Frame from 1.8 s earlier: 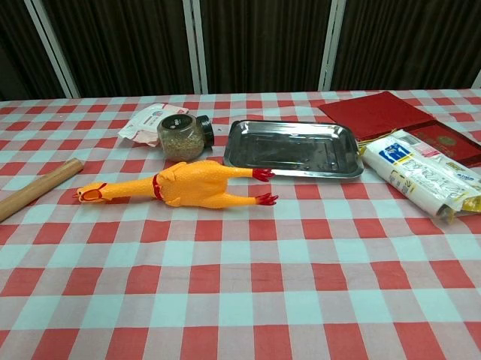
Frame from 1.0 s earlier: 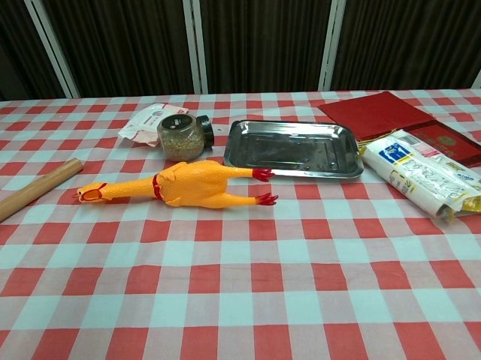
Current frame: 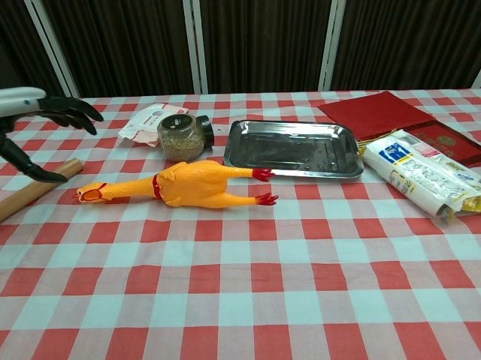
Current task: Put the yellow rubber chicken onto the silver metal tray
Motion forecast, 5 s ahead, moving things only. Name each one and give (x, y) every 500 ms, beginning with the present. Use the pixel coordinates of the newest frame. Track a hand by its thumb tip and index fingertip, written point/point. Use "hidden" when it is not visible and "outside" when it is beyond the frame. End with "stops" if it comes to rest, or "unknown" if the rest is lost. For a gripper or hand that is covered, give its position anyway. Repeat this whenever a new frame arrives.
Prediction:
yellow rubber chicken: (186, 185) (186, 185) (186, 186) (188, 175) (193, 140) (222, 108) (277, 93) (324, 88) (362, 93) (385, 99) (387, 99)
left robot hand: (67, 179)/(103, 120) (128, 195)/(156, 147) (162, 199)/(179, 161) (171, 185)/(180, 153) (172, 147)/(182, 112) (197, 110)/(211, 68) (249, 93)/(265, 45) (296, 89)/(310, 43) (334, 95)/(345, 48) (356, 102)/(365, 48) (360, 104)/(368, 50)
right robot hand: outside outside outside outside outside outside (446, 121)/(408, 39) (431, 123)/(398, 45) (413, 124)/(385, 53) (406, 126)/(387, 61) (403, 129)/(395, 68)

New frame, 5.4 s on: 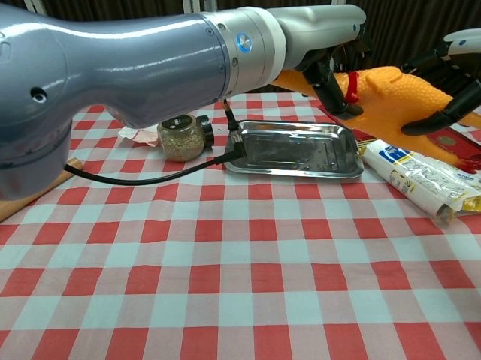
yellow rubber chicken: (389, 103) (391, 101) (388, 101) (389, 102) (392, 102) (389, 102) (389, 104) (394, 102) (393, 100) (383, 99) (354, 94)
left robot hand: (362, 111)/(371, 57) (365, 107)/(372, 54) (362, 106)/(367, 55) (363, 109)/(367, 57) (367, 110)/(371, 58) (365, 107)/(367, 56) (364, 108)/(366, 57) (371, 110)/(372, 57) (370, 109)/(371, 57) (361, 106)/(361, 55) (332, 99)/(326, 54)
right robot hand: (402, 130)/(398, 73) (405, 125)/(400, 71) (413, 126)/(401, 72) (411, 124)/(400, 73) (408, 120)/(399, 72) (414, 127)/(402, 74) (416, 132)/(403, 78) (414, 123)/(405, 75) (414, 118)/(405, 73) (427, 140)/(397, 68) (468, 128)/(442, 51)

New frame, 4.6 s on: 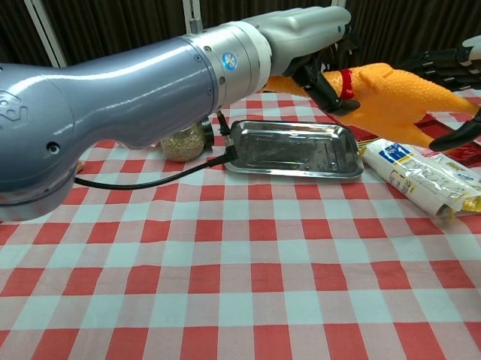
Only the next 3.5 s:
yellow rubber chicken: (381, 99) (347, 92) (319, 111) (298, 125) (287, 129) (281, 134) stops
left robot hand: (359, 105)/(358, 54) (325, 97)/(318, 54) (304, 115)/(297, 81) (289, 129)/(282, 103) (288, 139)/(279, 97) (284, 132)/(272, 75) (225, 107)/(218, 39) (143, 98)/(146, 26)
right robot hand: (430, 146)/(395, 67) (477, 123)/(453, 47) outside outside outside outside outside outside

